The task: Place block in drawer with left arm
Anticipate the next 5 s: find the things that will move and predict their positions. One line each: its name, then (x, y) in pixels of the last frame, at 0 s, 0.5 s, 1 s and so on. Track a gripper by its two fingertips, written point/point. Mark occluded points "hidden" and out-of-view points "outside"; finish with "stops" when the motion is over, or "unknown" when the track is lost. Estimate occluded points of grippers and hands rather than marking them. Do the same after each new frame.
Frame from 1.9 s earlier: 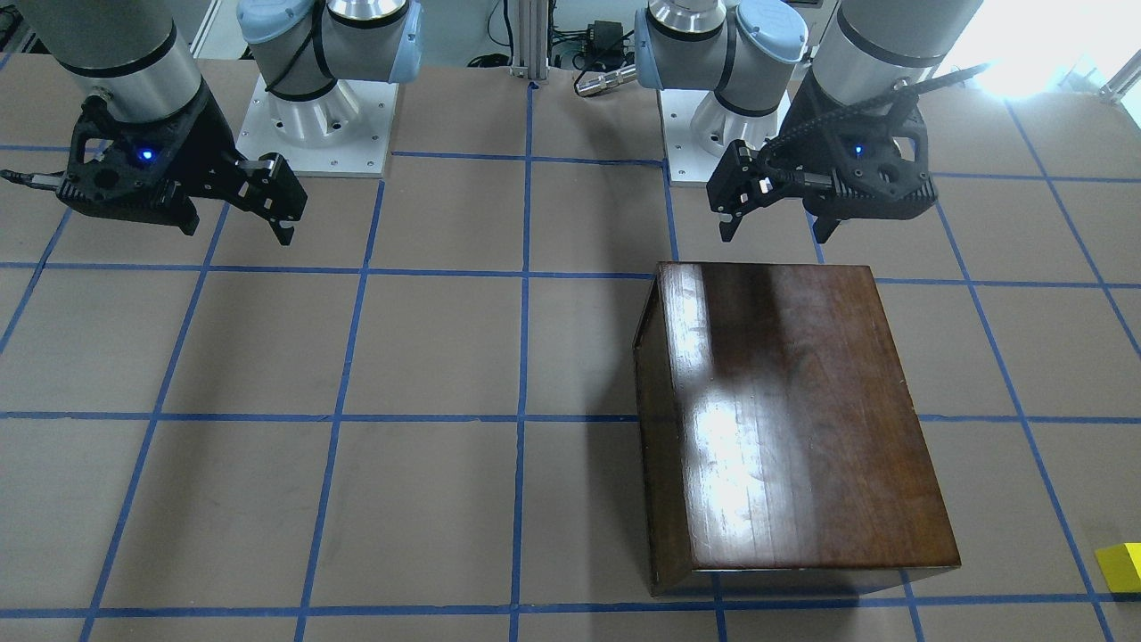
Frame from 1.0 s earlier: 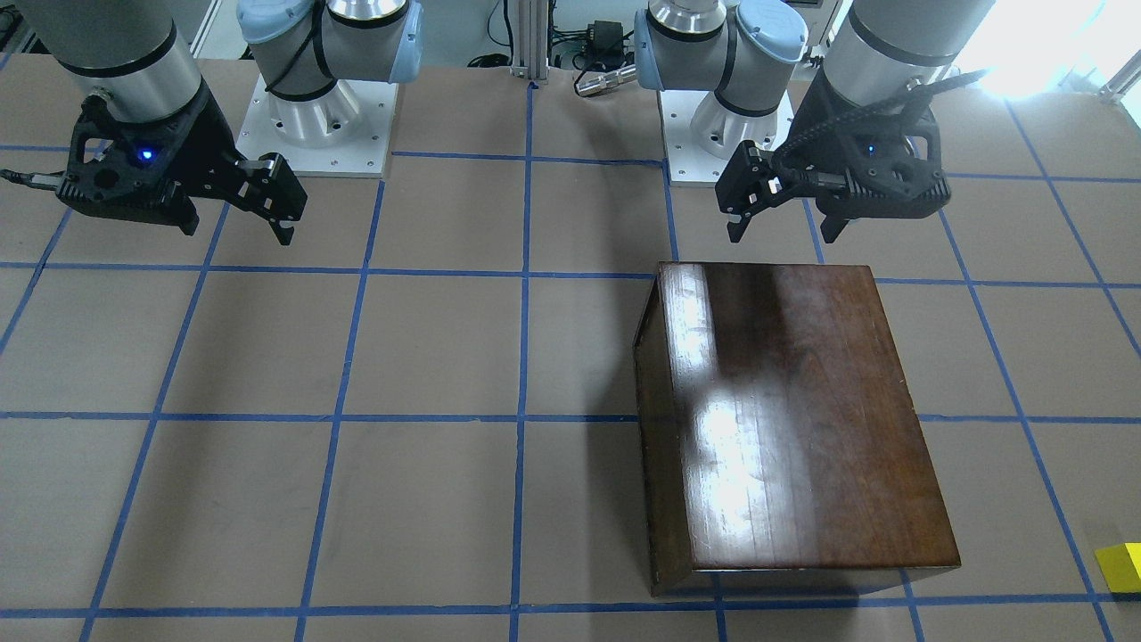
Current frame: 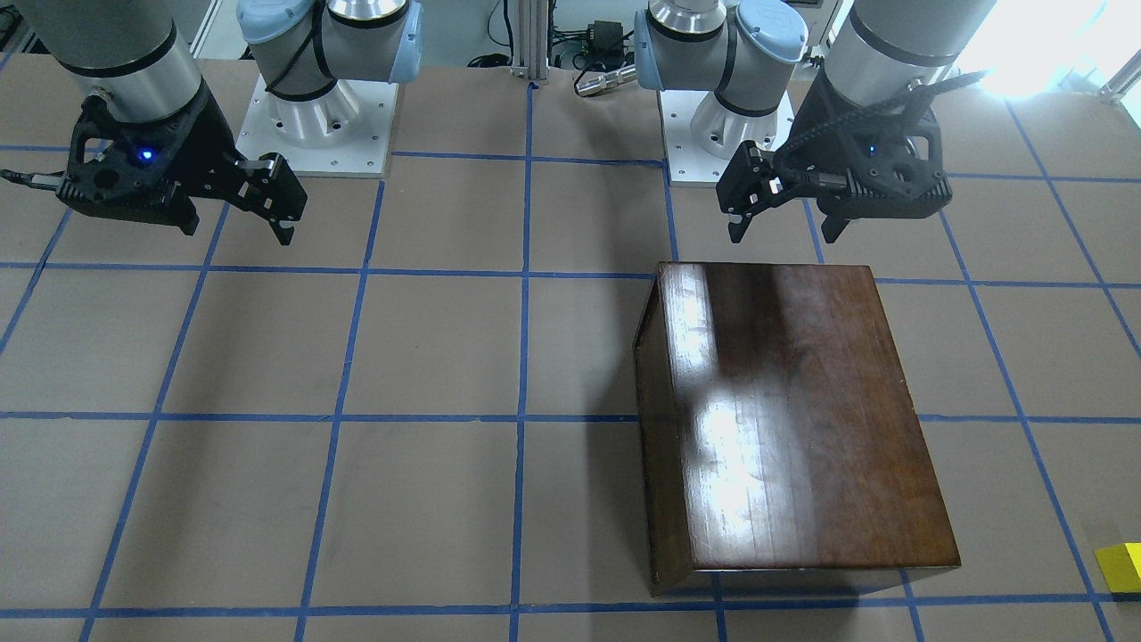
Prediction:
robot's left gripper: (820, 238)/(735, 237) (824, 237)/(739, 236) (879, 252)/(795, 250) (978, 282)/(897, 274) (1042, 330)/(968, 321) (1027, 377)/(965, 367) (997, 398)/(946, 386) (959, 409)/(915, 397) (947, 418)/(905, 407) (938, 429)/(896, 419) (932, 432)/(891, 421)

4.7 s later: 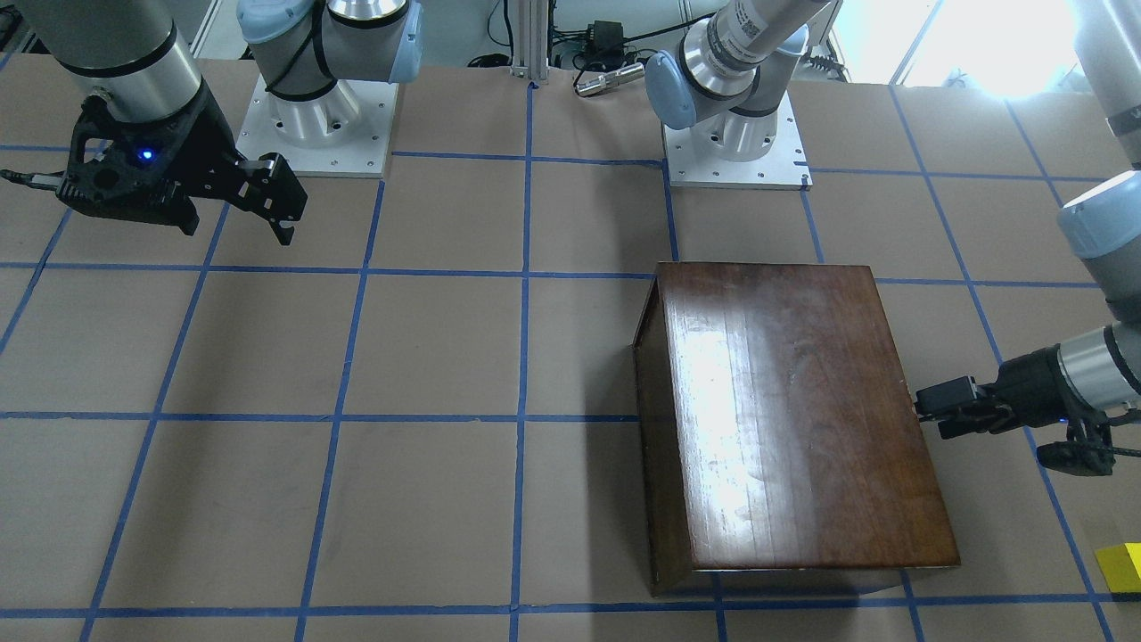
wooden drawer: hidden hidden (827, 423) (842, 423) (855, 423) (868, 423) (885, 423) (898, 423) (910, 423) (923, 423) (924, 423)
robot's left gripper: (936, 431)/(894, 420) (931, 432)/(892, 422) (940, 431)/(905, 422) (958, 429)/(922, 420) (974, 426)/(939, 418) (983, 423)/(948, 415) (1004, 419)/(968, 412) (1018, 412)/(982, 406) (1035, 405)/(998, 401) (1048, 401)/(1011, 398) (1075, 403)/(1036, 401)

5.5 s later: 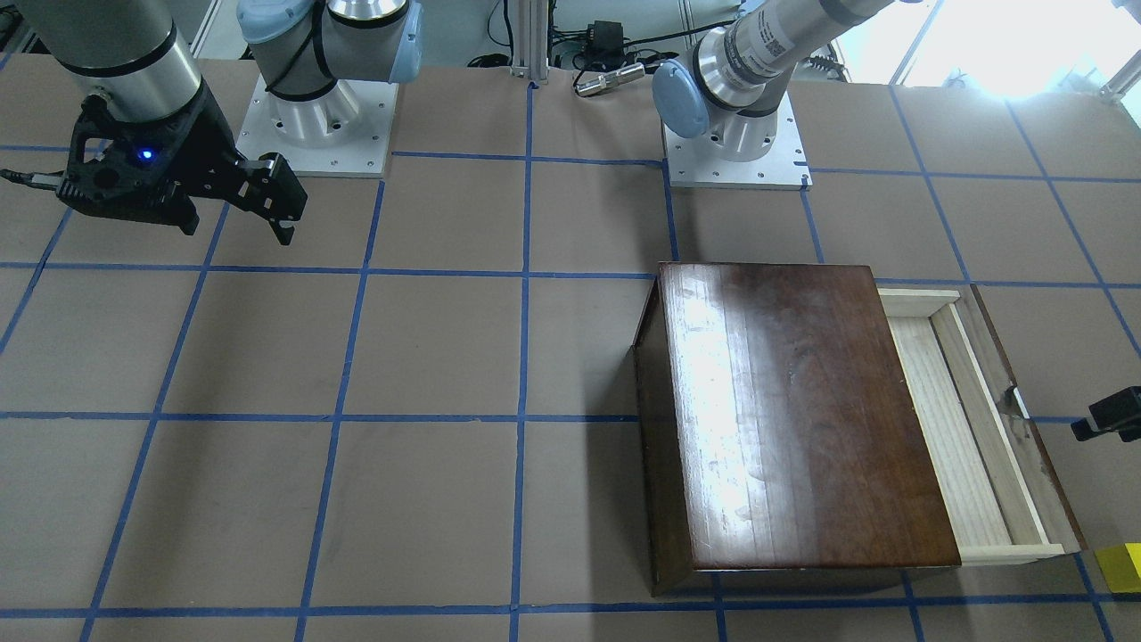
yellow block: (1125, 569) (1125, 569) (1125, 569) (1125, 569) (1125, 569) (1125, 569) (1125, 569) (1130, 545) (1135, 519) (1124, 485) (1095, 440)
robot's left gripper: (1118, 435)/(1077, 434) outside/(1120, 484) outside outside/(1137, 551) outside/(1127, 567) outside/(1116, 565) outside/(1112, 564) outside/(1117, 561) outside/(1131, 529) outside/(1127, 477) outside/(1095, 429)

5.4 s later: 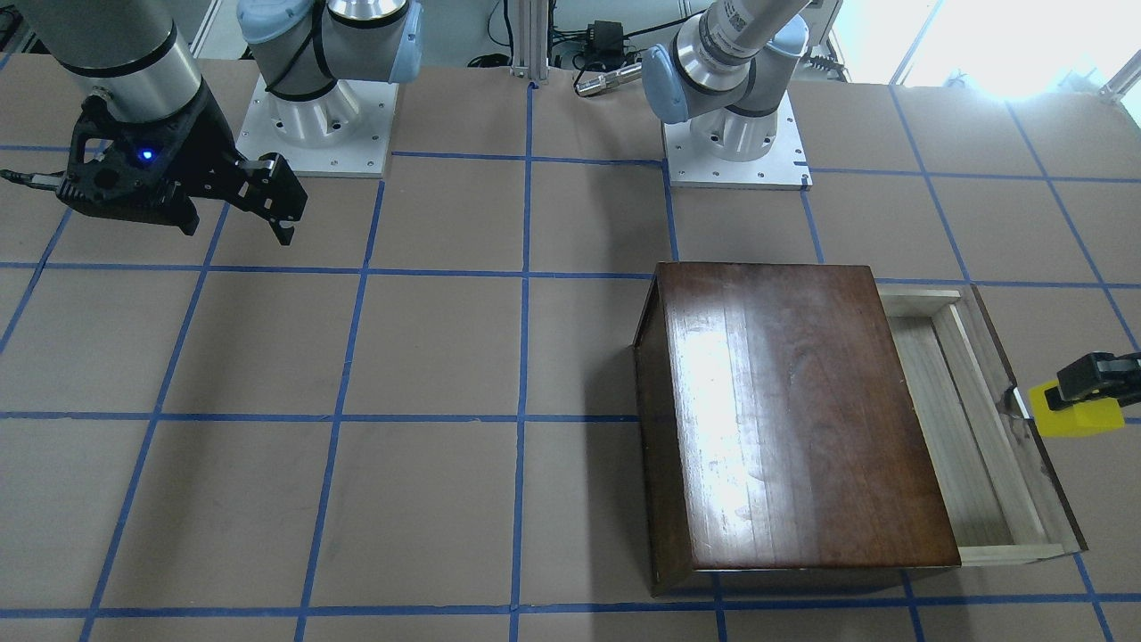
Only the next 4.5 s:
yellow block: (1075, 408) (1016, 420) (960, 430) (954, 434) stops
robot's left gripper: (1097, 403)/(1052, 402) (1019, 394)/(978, 397) (977, 421)/(937, 424) (965, 429)/(925, 432) (999, 414)/(929, 418) (1026, 331)/(948, 334) (987, 263)/(899, 264) (903, 249)/(815, 250) (863, 253)/(776, 255) (859, 252)/(771, 255)

